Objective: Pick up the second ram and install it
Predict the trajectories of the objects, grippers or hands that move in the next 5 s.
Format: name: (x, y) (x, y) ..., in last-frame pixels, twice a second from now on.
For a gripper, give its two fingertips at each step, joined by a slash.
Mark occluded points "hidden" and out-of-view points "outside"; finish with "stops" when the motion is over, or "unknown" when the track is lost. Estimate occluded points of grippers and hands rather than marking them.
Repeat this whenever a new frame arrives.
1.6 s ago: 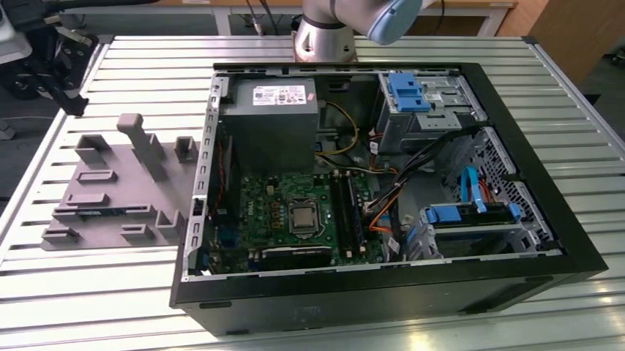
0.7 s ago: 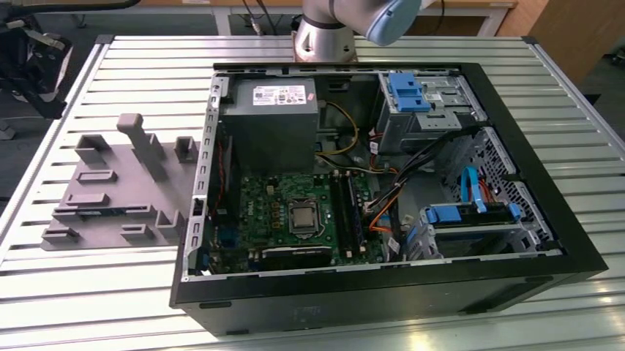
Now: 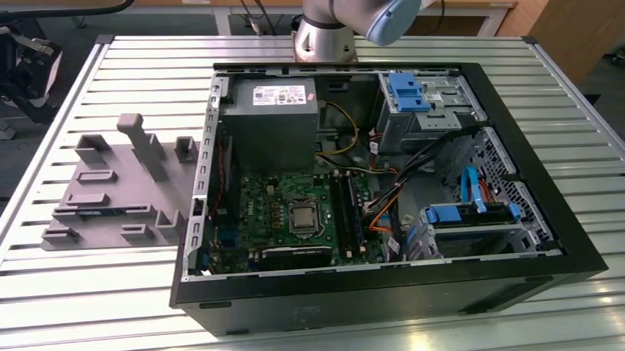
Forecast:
gripper: (49, 123)/(48, 123) (42, 128)/(41, 128) (39, 129)/(38, 129) stops

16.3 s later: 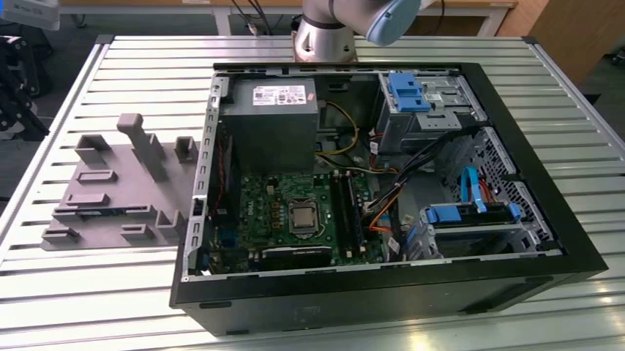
gripper: (42, 139)/(38, 143) (43, 136)/(37, 146) (45, 135)/(36, 148) (47, 137)/(38, 150) (50, 140)/(41, 153) (53, 143)/(44, 156) (54, 144)/(45, 157) (54, 144)/(45, 157) (54, 144)/(45, 157) (56, 143)/(44, 161) (60, 147)/(48, 165)

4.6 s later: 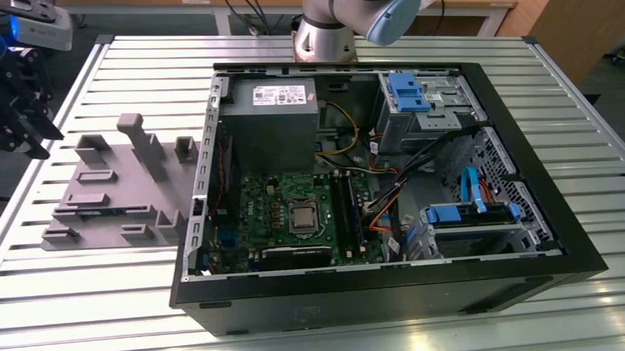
gripper: (57, 143)/(45, 161) (61, 148)/(49, 166) (64, 155)/(52, 172) (66, 158)/(55, 176) (69, 162)/(58, 180) (72, 167)/(61, 185) stops

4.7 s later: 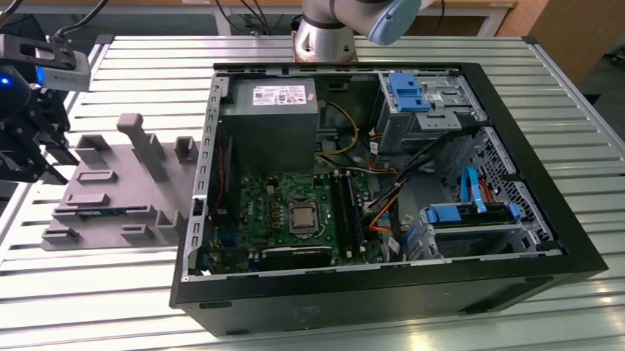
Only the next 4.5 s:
gripper: (72, 168)/(62, 186) (73, 169)/(63, 186) (75, 171)/(65, 188) (78, 175)/(68, 192) (78, 175)/(68, 193) (79, 177)/(70, 194) (82, 180)/(73, 198) (84, 183)/(76, 201) stops

